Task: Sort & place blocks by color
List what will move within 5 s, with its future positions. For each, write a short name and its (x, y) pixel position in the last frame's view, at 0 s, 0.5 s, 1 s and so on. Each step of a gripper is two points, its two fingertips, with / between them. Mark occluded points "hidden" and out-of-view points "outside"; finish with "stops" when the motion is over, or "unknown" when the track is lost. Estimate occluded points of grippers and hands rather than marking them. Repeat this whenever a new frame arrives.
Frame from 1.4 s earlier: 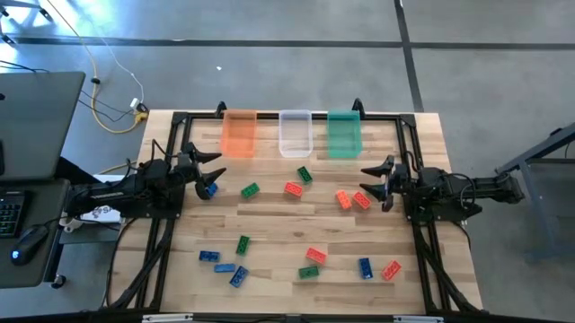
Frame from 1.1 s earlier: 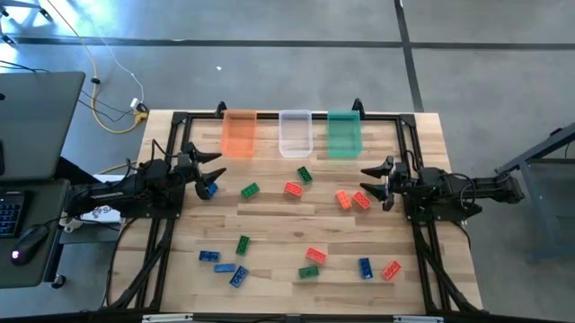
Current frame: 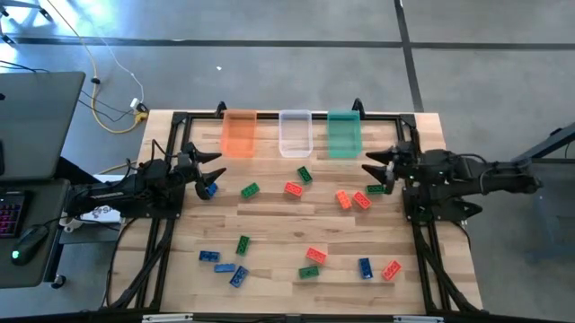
robot's right gripper: (360, 166)/(364, 155) (344, 173)/(352, 164) (341, 187)/(352, 180) (340, 195)/(351, 188) (337, 199)/(348, 191) (338, 202)/(347, 195) (338, 201)/(343, 197) (328, 187)/(333, 182) (324, 160)/(328, 155) (337, 130)/(342, 125) (342, 115)/(348, 112)

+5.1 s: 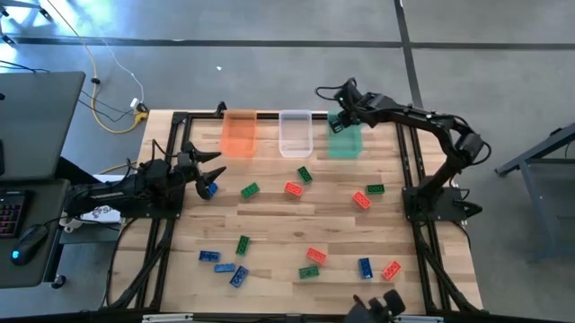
robot's left gripper: (222, 154)/(226, 167) (222, 154)/(226, 167) (220, 152)/(225, 166) (214, 142)/(221, 154) (210, 156)/(219, 164) (209, 173)/(220, 180) (206, 178)/(217, 185) (204, 185)/(215, 192) (204, 189)/(211, 195) (211, 189)/(213, 192) (229, 181)/(231, 184)
robot's right gripper: (344, 119)/(349, 116) (342, 132)/(347, 130) (337, 134)/(348, 130) (338, 125)/(349, 119) (335, 128)/(346, 121) (334, 128)/(346, 122) (334, 128)/(346, 121) (334, 128)/(346, 121) (334, 128)/(346, 121) (333, 126)/(344, 119) (323, 132)/(334, 125)

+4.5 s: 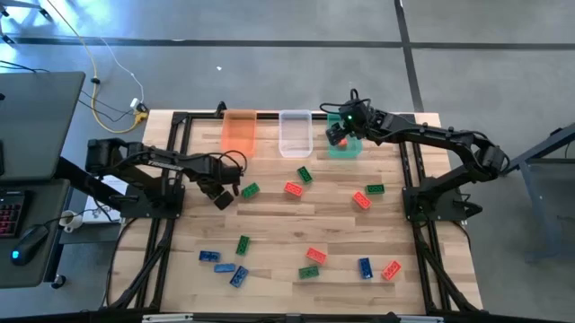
robot's left gripper: (211, 189)/(213, 192) (229, 181)/(231, 184) (245, 149)/(248, 152) (236, 134)/(239, 136) (237, 134)/(239, 135) (235, 135)/(240, 138) (237, 135)/(244, 140) (242, 132)/(249, 138) (254, 152)/(258, 160) (257, 174)/(260, 182) (257, 187)/(259, 196)
robot's right gripper: (333, 126)/(344, 119) (323, 132)/(334, 125) (312, 153)/(322, 144) (308, 170)/(317, 159) (308, 170)/(317, 159) (308, 170)/(317, 159) (308, 178)/(315, 166) (307, 191)/(313, 178) (309, 208)/(312, 193) (309, 228)/(310, 213) (304, 261)/(302, 244)

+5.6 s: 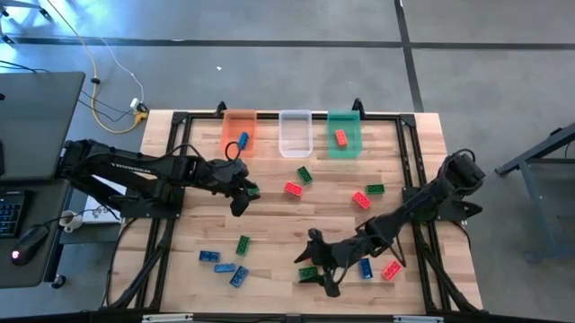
robot's left gripper: (256, 187)/(260, 196) (256, 187)/(260, 196) (256, 187)/(259, 196) (256, 187)/(259, 196) (256, 187)/(259, 196) (255, 171)/(259, 180) (244, 143)/(251, 153) (237, 130)/(245, 138) (248, 148)/(254, 155) (245, 155)/(250, 163) (244, 155)/(249, 164)
robot's right gripper: (299, 283)/(294, 265) (301, 285)/(297, 268) (303, 283)/(300, 266) (307, 279)/(305, 264) (303, 278)/(302, 271) (287, 240)/(286, 232) (289, 190)/(289, 183) (296, 142)/(297, 136) (291, 119)/(294, 115) (293, 127)/(297, 122) (296, 132)/(300, 128)

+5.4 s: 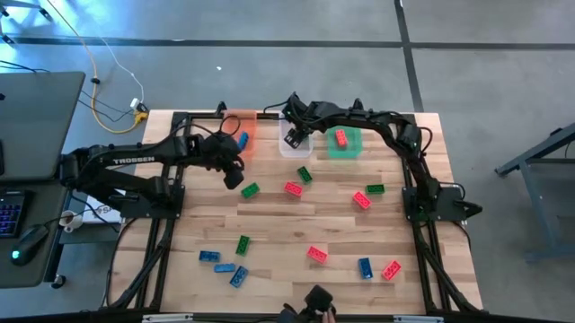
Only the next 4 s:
blue toy brick: (209, 257) (209, 257) (209, 257) (209, 257) (209, 257) (209, 257) hidden hidden (219, 236)
robot's left gripper: (238, 161)/(243, 169) (227, 184)/(229, 194) (212, 208)/(212, 218) (200, 227)/(201, 238) (207, 240)/(206, 252) (206, 247)/(205, 259) (205, 250)/(204, 262) (207, 251)/(206, 258) (216, 233)/(216, 240)

